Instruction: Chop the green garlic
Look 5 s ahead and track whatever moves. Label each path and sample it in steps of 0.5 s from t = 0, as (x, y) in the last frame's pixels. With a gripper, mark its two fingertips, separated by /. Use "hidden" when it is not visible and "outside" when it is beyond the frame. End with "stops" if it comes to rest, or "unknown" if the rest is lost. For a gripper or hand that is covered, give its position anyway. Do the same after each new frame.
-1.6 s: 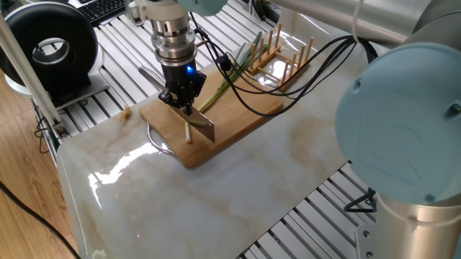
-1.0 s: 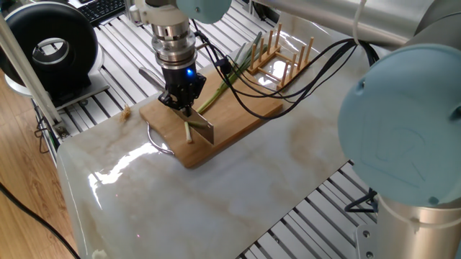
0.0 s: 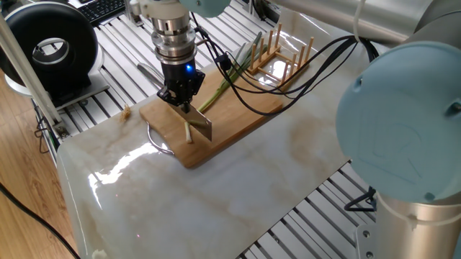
steel cleaver: (181, 107) (180, 106) (179, 106) (178, 106) (179, 104) (179, 103) (179, 103) (181, 100) (188, 93) (195, 89) (197, 89)
gripper: (186, 110)/(187, 110) (185, 112)/(185, 111) (184, 108)/(184, 107) (181, 109)/(182, 108) (182, 108)/(182, 107) (184, 106)/(184, 106) (183, 106)/(183, 106) (188, 102)/(188, 101) (196, 94)/(196, 94) (200, 92)/(201, 91) (201, 92)/(202, 92)

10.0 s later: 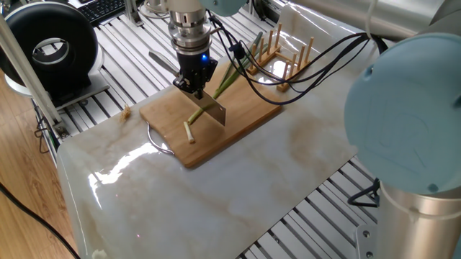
steel cleaver: (194, 94) (194, 95) (193, 97) (193, 99) (189, 97) (187, 99) (187, 98) (187, 93) (189, 89) (194, 83) (198, 80)
gripper: (198, 97)/(199, 96) (199, 98)/(199, 98) (197, 100)/(198, 100) (195, 102)/(195, 102) (194, 100)/(194, 100) (192, 102)/(192, 102) (191, 102)/(191, 101) (192, 97)/(193, 96) (194, 91)/(194, 91) (198, 85)/(198, 85) (202, 83)/(202, 83)

